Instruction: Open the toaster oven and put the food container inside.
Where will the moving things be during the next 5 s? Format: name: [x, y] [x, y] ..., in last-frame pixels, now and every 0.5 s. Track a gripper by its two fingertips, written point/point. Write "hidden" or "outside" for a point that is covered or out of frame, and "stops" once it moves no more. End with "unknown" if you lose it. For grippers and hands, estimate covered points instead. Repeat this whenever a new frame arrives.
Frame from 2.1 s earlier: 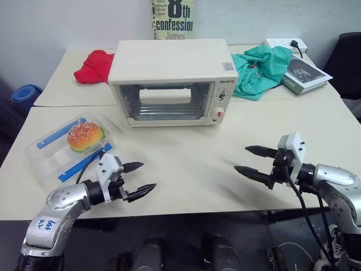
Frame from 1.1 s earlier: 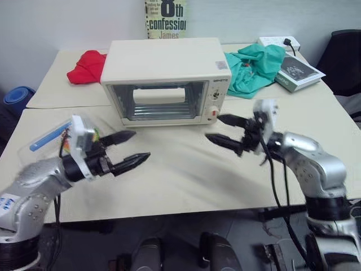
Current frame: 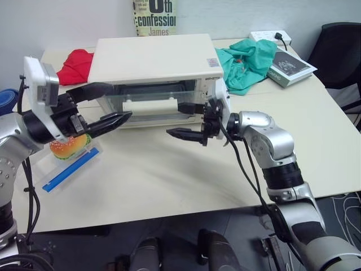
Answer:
glass toaster oven door: [151, 108] [153, 124] [157, 131] [160, 145] [160, 145] [159, 145] [161, 145] [160, 145] [159, 145] [159, 146] [170, 144]
clear food container with blue clips: [55, 158] [54, 159] [57, 156] [59, 154] [58, 154] [57, 154] [58, 153] [60, 156] [62, 159] [63, 154] [87, 133]
toy hamburger: [70, 143] [70, 143] [73, 141] [74, 139] [74, 139] [73, 139] [75, 139] [78, 145] [81, 150] [83, 146] [108, 129]
left gripper: [114, 87]/[133, 113] [148, 95]/[150, 102] [152, 125]/[154, 127] [145, 157]/[146, 159] [95, 162]/[96, 165] [45, 167]/[46, 170] [24, 169]/[25, 172] [27, 166]/[28, 168] [30, 163]/[31, 165] [30, 152]/[31, 154] [54, 130]/[55, 133]
right gripper: [176, 108]/[166, 131] [178, 130]/[168, 155] [190, 139]/[184, 165] [218, 148]/[214, 177] [209, 137]/[207, 165] [199, 126]/[200, 154] [193, 119]/[194, 147] [201, 119]/[201, 147] [209, 120]/[207, 148] [216, 120]/[213, 148] [224, 117]/[220, 145]

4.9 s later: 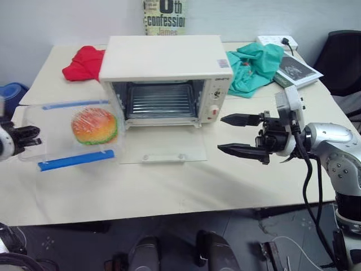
glass toaster oven door: [163, 145] [169, 144] [168, 144] [171, 143] [170, 143] [168, 144] [165, 144] [163, 145] [159, 146] stops
clear food container with blue clips: [73, 134] [111, 138] [142, 143] [166, 140] [161, 142] [159, 143] [159, 130] [160, 114] [155, 103] [152, 104] [151, 95]
toy hamburger: [94, 126] [130, 133] [158, 139] [179, 139] [175, 142] [172, 142] [172, 130] [173, 114] [168, 102] [165, 102] [161, 90]
left gripper: [39, 129]/[40, 132] [80, 134]/[81, 136] [112, 138]/[113, 141] [133, 135]/[133, 137] [130, 129]/[131, 132] [127, 113]/[130, 115] [142, 133]/[144, 135] [157, 131]/[159, 133] [160, 120]/[161, 122] [135, 124]/[136, 126] [142, 105]/[143, 107]
right gripper: [220, 119]/[217, 146] [226, 119]/[222, 147] [230, 122]/[224, 150] [226, 133]/[222, 161] [227, 136]/[222, 163] [223, 150]/[221, 161] [209, 146]/[208, 151] [195, 135]/[194, 138] [190, 126]/[190, 128] [171, 124]/[171, 125] [180, 108]/[180, 110]

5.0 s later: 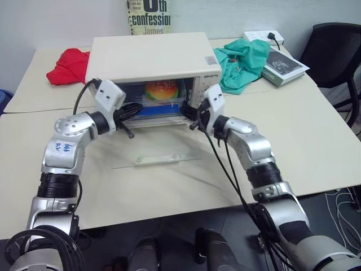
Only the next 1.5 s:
glass toaster oven door: [156, 146] [156, 131] [155, 116] [156, 102]
left gripper: [142, 105]/[143, 107] [118, 105]/[123, 117] [94, 106]/[104, 127] [74, 106]/[87, 134]
right gripper: [180, 108]/[180, 110] [194, 112]/[193, 116] [208, 116]/[206, 121] [237, 115]/[232, 126]

